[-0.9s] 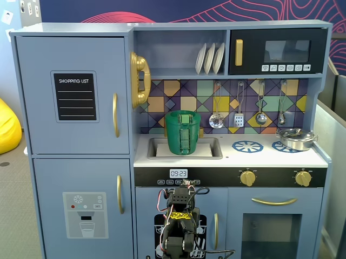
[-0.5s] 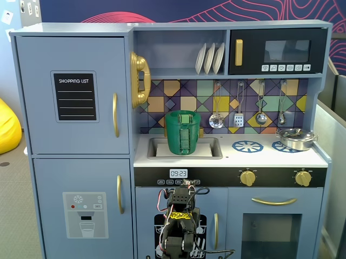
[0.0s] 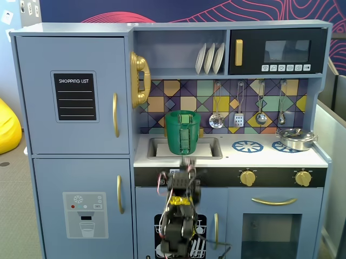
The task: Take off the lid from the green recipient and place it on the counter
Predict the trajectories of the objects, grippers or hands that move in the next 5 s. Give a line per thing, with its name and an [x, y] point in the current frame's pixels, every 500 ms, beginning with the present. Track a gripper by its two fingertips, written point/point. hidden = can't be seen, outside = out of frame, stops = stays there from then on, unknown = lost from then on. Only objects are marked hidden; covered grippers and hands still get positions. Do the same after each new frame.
green lid: [183, 117] [183, 117] [183, 117] [183, 117] [183, 117] [183, 117] [183, 117] [183, 117] [185, 113] [201, 110] [228, 116]
robot gripper: [182, 170]/[189, 170] [159, 133]/[189, 135] [156, 124]/[190, 125] [158, 119]/[191, 119] [162, 116]/[192, 117] [164, 116]/[192, 117] [166, 116]/[192, 118] [176, 118]/[190, 118] [179, 115]/[190, 115] [193, 113]/[204, 113] [217, 118]/[227, 118]

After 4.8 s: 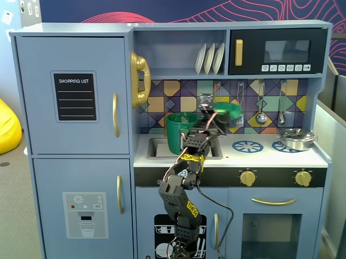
green lid: [224, 111] [232, 124] [241, 137] [249, 149] stops
robot gripper: [214, 113]/[224, 113] [222, 125]/[232, 126] [230, 136]/[241, 138] [238, 148]/[249, 150] [228, 141]/[251, 147] [220, 139]/[244, 146] [212, 142]/[230, 146] [199, 150]/[207, 151] [189, 172]/[196, 173] [181, 190]/[186, 190] [181, 190]/[185, 190]

